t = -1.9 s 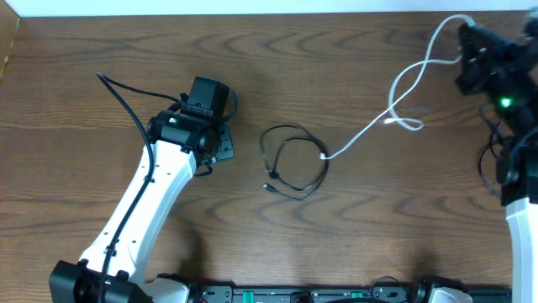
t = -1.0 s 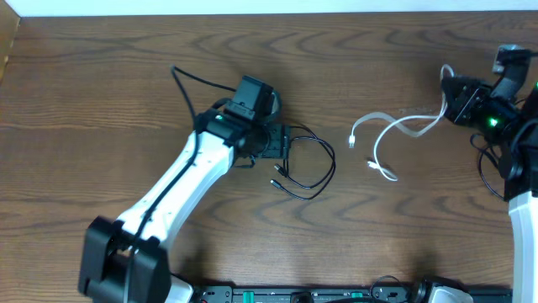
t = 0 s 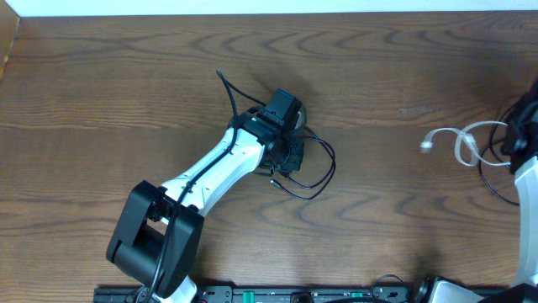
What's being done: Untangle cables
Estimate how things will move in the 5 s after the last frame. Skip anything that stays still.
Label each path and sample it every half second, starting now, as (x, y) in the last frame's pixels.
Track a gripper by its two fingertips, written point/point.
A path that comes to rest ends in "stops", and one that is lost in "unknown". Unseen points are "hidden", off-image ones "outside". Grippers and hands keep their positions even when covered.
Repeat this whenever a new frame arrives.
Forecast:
white cable: (471, 143) (491, 148) (504, 153) (491, 157) stops
black cable: (303, 162) (303, 162) (303, 162) (303, 162) (298, 161) (301, 166) (304, 180) (300, 193) stops
robot's left gripper: (290, 161)/(293, 162) (290, 162)/(292, 162) (290, 162)/(292, 163) (290, 163)/(291, 163) (293, 152)/(294, 152) (310, 149)/(311, 150) (302, 175)/(303, 175) (300, 185)/(301, 186) (311, 193)/(312, 194) (311, 194)/(312, 195) (311, 181)/(312, 182)
robot's right gripper: outside outside outside (518, 97)/outside (425, 120)/(456, 139) (356, 141)/(389, 138) (324, 143)/(354, 133) (307, 165)/(322, 136) (308, 160)/(315, 142) (311, 153)/(313, 149) (319, 149)/(321, 147)

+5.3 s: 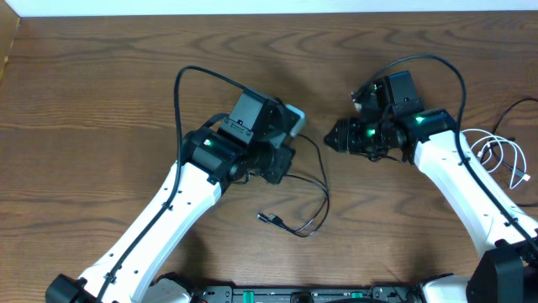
black cable: (299, 185) (285, 168) (298, 166) (296, 164) (313, 151) (339, 130) (409, 89) (503, 129) (518, 164) (516, 163) (514, 162)
robot's left gripper: (285, 156)/(286, 156) (291, 140)/(292, 141) (296, 143)/(297, 144) (299, 138)/(300, 139) (281, 134)/(302, 150) (243, 129)/(272, 138) (239, 136)/(267, 144) (241, 137)/(268, 145) (241, 137)/(268, 146) (241, 137)/(268, 146) (244, 129)/(276, 139)
robot's right gripper: (326, 139)/(344, 144) (307, 122)/(318, 146) (299, 99)/(303, 117) (291, 116)/(292, 120) (298, 120)/(298, 120) (322, 113)/(322, 113) (450, 41)/(450, 41) outside outside (525, 67)/outside (465, 60)/(508, 73)

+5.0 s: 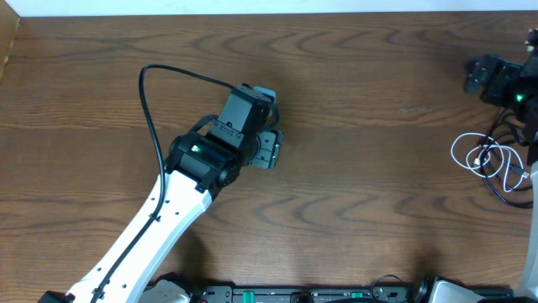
robot's left gripper: (244, 129)/(276, 139) (249, 128)/(289, 141) (202, 155)/(245, 156) (194, 178)/(238, 179) (185, 194)/(228, 195) stops
robot's right gripper: (465, 60)/(508, 73) (353, 94)/(386, 94) (375, 146)/(419, 143) (377, 161)/(422, 160) (394, 181)/(443, 180) (395, 195)/(444, 194) (396, 199)/(445, 198) (413, 193)/(462, 196) (400, 173)/(450, 166) (399, 164)/(449, 157) (395, 171)/(443, 166)

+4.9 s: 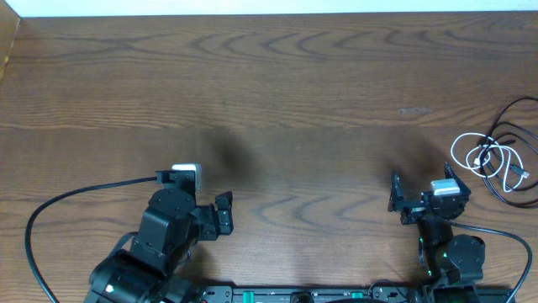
robot's left gripper: (185, 194)/(229, 195) (185, 194)/(229, 195) (185, 194)/(229, 195) (185, 194)/(229, 195) (185, 194)/(229, 195) (185, 194)/(229, 195) (180, 208)/(224, 209) (174, 185)/(218, 189) (182, 166)/(225, 176) (186, 162)/(228, 177) (184, 166)/(226, 180)

